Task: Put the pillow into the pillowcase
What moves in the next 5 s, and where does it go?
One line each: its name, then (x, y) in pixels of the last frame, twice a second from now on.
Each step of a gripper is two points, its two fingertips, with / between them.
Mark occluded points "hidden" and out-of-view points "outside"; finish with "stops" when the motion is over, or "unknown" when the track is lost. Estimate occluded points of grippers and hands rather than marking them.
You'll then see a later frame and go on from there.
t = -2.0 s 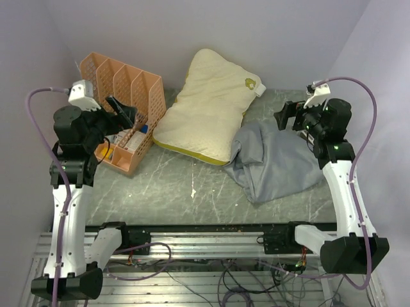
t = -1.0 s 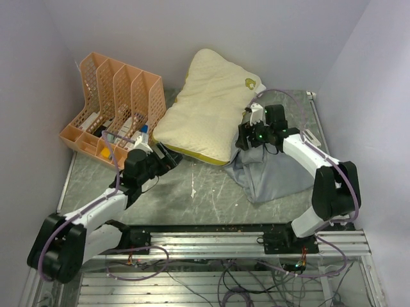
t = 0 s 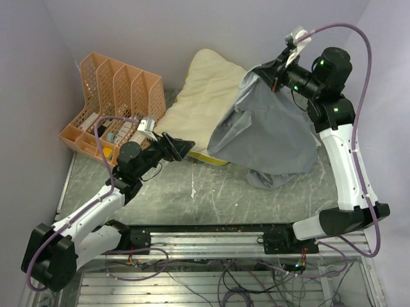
grey pillowcase: (266, 132) (263, 144) (265, 150) (267, 155) (267, 159) (263, 161) (259, 162) (258, 162) (258, 162) (261, 148) (272, 97)
robot's left gripper: (182, 140)/(194, 142) (206, 158)/(215, 161) (231, 138)/(236, 138) (253, 142)/(253, 142) (257, 189)/(265, 196) (214, 155)/(227, 165) (218, 144)/(224, 150) (215, 150)/(222, 155) (220, 154)/(225, 158) (227, 140)/(227, 140) (225, 50)/(225, 50)
robot's right gripper: (253, 69)/(253, 68) (229, 106)/(229, 106) (231, 109)/(231, 108) (243, 114)/(246, 112) (272, 140)/(284, 133) (267, 170)/(277, 153) (267, 172)/(276, 156) (277, 169)/(288, 153) (276, 170)/(285, 157) (283, 150)/(284, 149) (348, 58)/(349, 58)

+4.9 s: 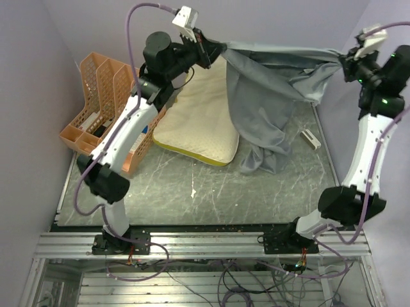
grey pillowcase: (270, 93) (280, 119) (277, 123) (283, 141) (272, 182) (266, 178) (266, 178) (266, 178) (266, 178) (266, 176) (270, 171)
robot's left gripper: (224, 45)/(224, 45) (233, 85)/(233, 85) (259, 56)/(259, 56) (222, 81)/(222, 81) (205, 133)/(205, 133) (179, 131)/(186, 130) (172, 75)/(183, 78) (173, 70)/(173, 76) (163, 74)/(165, 80) (165, 131)/(178, 128) (168, 150)/(181, 146)
robot's right gripper: (341, 57)/(342, 57) (336, 94)/(337, 93) (380, 42)/(381, 42) (334, 97)/(335, 96) (255, 160)/(255, 160) (251, 182)/(251, 164) (239, 144)/(244, 127) (237, 135)/(248, 122) (226, 141)/(235, 128) (217, 146)/(218, 145) (237, 104)/(239, 102)

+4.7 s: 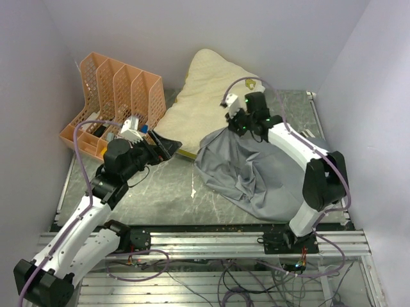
grey pillowcase: (266, 175) (272, 169) (275, 169) (279, 170) (281, 170) (280, 169) (279, 173) (279, 177) (279, 176) (277, 174) (277, 171)
robot's left gripper: (166, 147)/(180, 143) (170, 156)/(182, 152) (170, 156)/(182, 152) (193, 157)/(207, 158) (224, 143)/(237, 143) (225, 145)/(225, 145) (214, 181)/(214, 181) (217, 183)/(220, 184) (209, 179)/(212, 180) (202, 175)/(206, 176) (190, 172)/(197, 173)
robot's right gripper: (229, 128)/(229, 128) (235, 103)/(242, 97) (257, 93)/(272, 83) (250, 111)/(253, 107) (248, 147)/(258, 138) (290, 134)/(291, 133) (294, 166)/(300, 163) (269, 154)/(280, 140) (246, 157)/(252, 149) (253, 120)/(253, 119) (251, 126)/(260, 117)

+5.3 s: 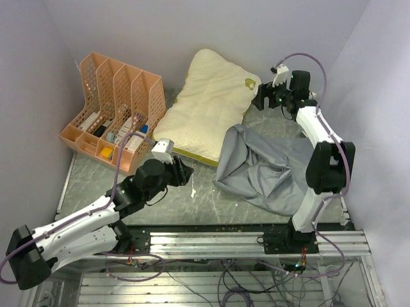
cream pillow with yellow edge: (206, 110) (206, 110) (204, 100) (200, 76) (185, 98) (158, 120) (148, 142) (178, 159) (178, 190) (178, 187) (178, 185)
robot's left gripper: (183, 166)/(192, 168) (169, 167)/(180, 167) (169, 166)/(180, 166) (163, 154)/(174, 155) (119, 139)/(132, 141) (111, 138)/(122, 149) (113, 140)/(122, 153) (175, 143)/(191, 153) (181, 147)/(200, 154) (181, 147)/(199, 147) (191, 148)/(191, 148)
robot's right gripper: (251, 102)/(266, 97) (240, 99)/(253, 106) (238, 96)/(239, 96) (227, 46)/(228, 45) (193, 83)/(194, 82) (163, 103)/(164, 101) (133, 123)/(145, 104) (206, 112)/(217, 87) (212, 154)/(217, 135) (232, 143)/(242, 130) (238, 142)/(247, 130)

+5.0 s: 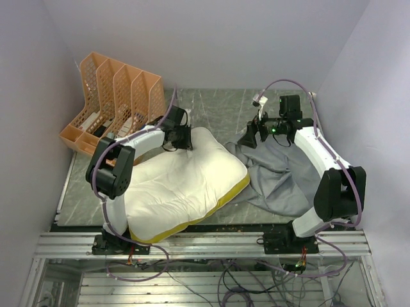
cream pillow with yellow edge: (178, 185) (174, 174) (170, 168) (172, 168) (176, 170) (190, 177) (199, 180) (196, 172) (193, 170) (188, 171) (190, 178)
grey pillowcase: (277, 173) (277, 173) (277, 173) (278, 173) (279, 169) (279, 164) (278, 157) (276, 151) (276, 153) (277, 156) (277, 152)
robot's left gripper: (191, 149)/(191, 149) (187, 129)/(187, 129) (174, 133)/(174, 133) (178, 131)/(178, 131) (187, 130)/(187, 130) (209, 140)/(209, 140) (226, 146)/(226, 146) (209, 133)/(209, 133) (202, 127)/(202, 127) (204, 130)/(204, 130) (204, 138)/(204, 138)
robot's right gripper: (238, 142)/(247, 130) (240, 143)/(248, 130) (248, 142)/(256, 132) (241, 152)/(248, 145) (248, 115)/(249, 114) (244, 95)/(244, 95) (233, 95)/(233, 94) (236, 93)/(236, 92) (217, 109)/(217, 108) (213, 113)/(213, 112) (231, 93)/(231, 92)

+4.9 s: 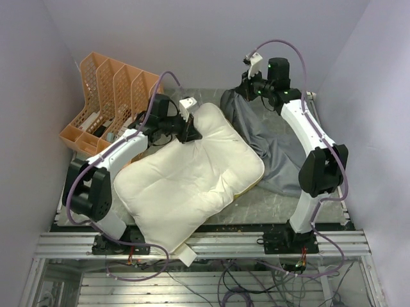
cream pillow with yellow edge: (188, 178) (195, 179) (194, 178) (194, 176) (192, 173) (191, 170) (189, 172) (189, 173) (186, 173) (177, 176) (176, 178)
robot's left gripper: (202, 137)/(202, 137) (209, 140)/(209, 140) (205, 133)/(205, 133) (207, 139)/(207, 139) (206, 139)/(206, 139) (205, 125)/(206, 126) (175, 101)/(191, 107) (234, 166)/(245, 183) (233, 168)/(234, 169) (215, 154)/(215, 154) (215, 158)/(215, 158)
robot's right gripper: (235, 91)/(235, 90) (222, 99)/(223, 98) (214, 109)/(215, 109) (219, 95)/(220, 95) (214, 108)/(214, 107) (209, 115)/(210, 113) (256, 124)/(267, 111) (273, 140)/(280, 137) (273, 140)/(279, 138) (263, 145)/(266, 144) (249, 155)/(256, 153)

